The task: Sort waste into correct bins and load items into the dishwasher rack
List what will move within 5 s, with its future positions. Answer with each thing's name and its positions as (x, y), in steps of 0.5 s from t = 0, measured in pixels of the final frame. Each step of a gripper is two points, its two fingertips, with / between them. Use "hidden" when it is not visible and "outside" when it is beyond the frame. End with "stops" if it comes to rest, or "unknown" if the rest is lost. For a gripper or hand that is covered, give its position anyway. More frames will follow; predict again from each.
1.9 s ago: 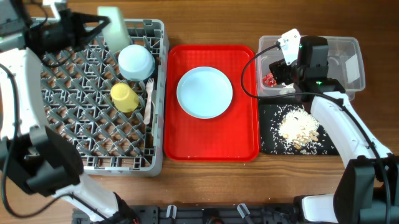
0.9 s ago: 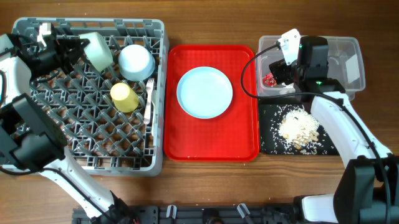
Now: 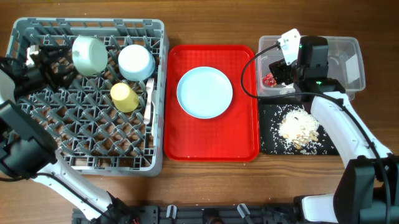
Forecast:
light blue plate: (204, 92) (204, 92) (204, 92) (204, 92) (204, 92) (206, 94) (210, 99) (215, 105) (218, 108) (221, 108) (223, 109)
robot's left gripper: (82, 66)/(72, 47) (65, 77)/(53, 52) (56, 65)/(61, 39) (153, 75)/(181, 66) (220, 103)/(220, 103) (233, 117)/(233, 117) (185, 88)/(187, 88) (230, 120)/(230, 120) (203, 89)/(206, 89) (186, 103)/(195, 103) (196, 107)/(196, 107)

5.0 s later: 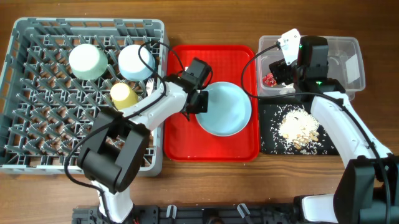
light blue plate: (223, 109) (125, 77) (69, 63) (89, 67) (90, 67) (91, 74) (91, 78) stops
robot's left gripper: (196, 107)/(196, 107) (89, 78)/(89, 78) (56, 59)/(56, 59) (79, 53)/(80, 53) (81, 57)/(81, 57) (93, 65)/(93, 65) (116, 48)/(151, 52) (131, 46)/(166, 51) stops
robot's right gripper: (279, 63)/(309, 49) (279, 63)/(309, 49) (279, 63)/(309, 49) (279, 63)/(309, 49) (279, 63)/(309, 49) (279, 63)/(309, 49) (279, 63)/(309, 49) (279, 63)/(309, 49) (279, 65)/(309, 50) (315, 43)/(364, 31) (322, 91)/(383, 80)

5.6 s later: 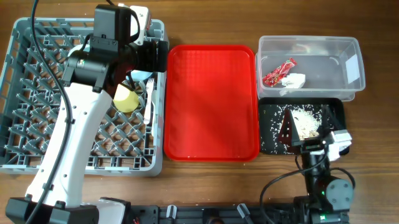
robot's left gripper: (131, 46)/(166, 51) (131, 46)/(166, 51) (131, 46)/(166, 51) (131, 46)/(166, 51) (122, 46)/(160, 52) (59, 120)/(107, 119) (98, 107)/(137, 117) (96, 123)/(121, 114) (103, 119)/(136, 118) stops
robot's right gripper: (289, 110)/(323, 106) (283, 114)/(314, 113) stops

